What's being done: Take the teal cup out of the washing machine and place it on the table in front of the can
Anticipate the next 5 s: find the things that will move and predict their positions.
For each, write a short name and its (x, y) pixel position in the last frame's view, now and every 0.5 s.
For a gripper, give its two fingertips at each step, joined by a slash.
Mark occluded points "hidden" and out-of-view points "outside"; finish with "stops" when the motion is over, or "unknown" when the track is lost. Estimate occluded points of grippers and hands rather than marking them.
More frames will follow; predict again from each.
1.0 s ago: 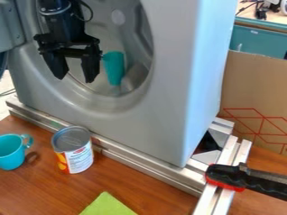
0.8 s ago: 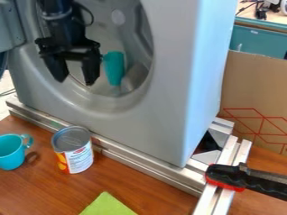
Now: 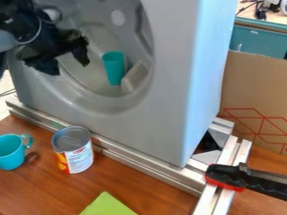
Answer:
teal cup: (114, 68) (114, 68) (114, 68) (114, 67) (114, 67) (105, 67) (76, 86) (45, 120) (45, 148) (49, 170) (46, 182)
black robot gripper: (57, 75)/(87, 66) (72, 64)/(99, 52) (83, 67)/(109, 54) (91, 69)/(109, 59) (99, 71)/(109, 65) (91, 71)/(99, 66) (59, 88)/(68, 82) (27, 116)/(37, 111) (27, 146)/(36, 144) (32, 167)/(40, 169) (29, 179)/(36, 180)

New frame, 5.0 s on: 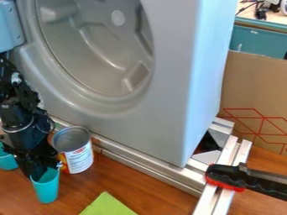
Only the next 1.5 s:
black robot gripper: (29, 179)/(36, 180) (30, 175)/(39, 179) (36, 157)/(53, 165) (43, 139)/(68, 151)

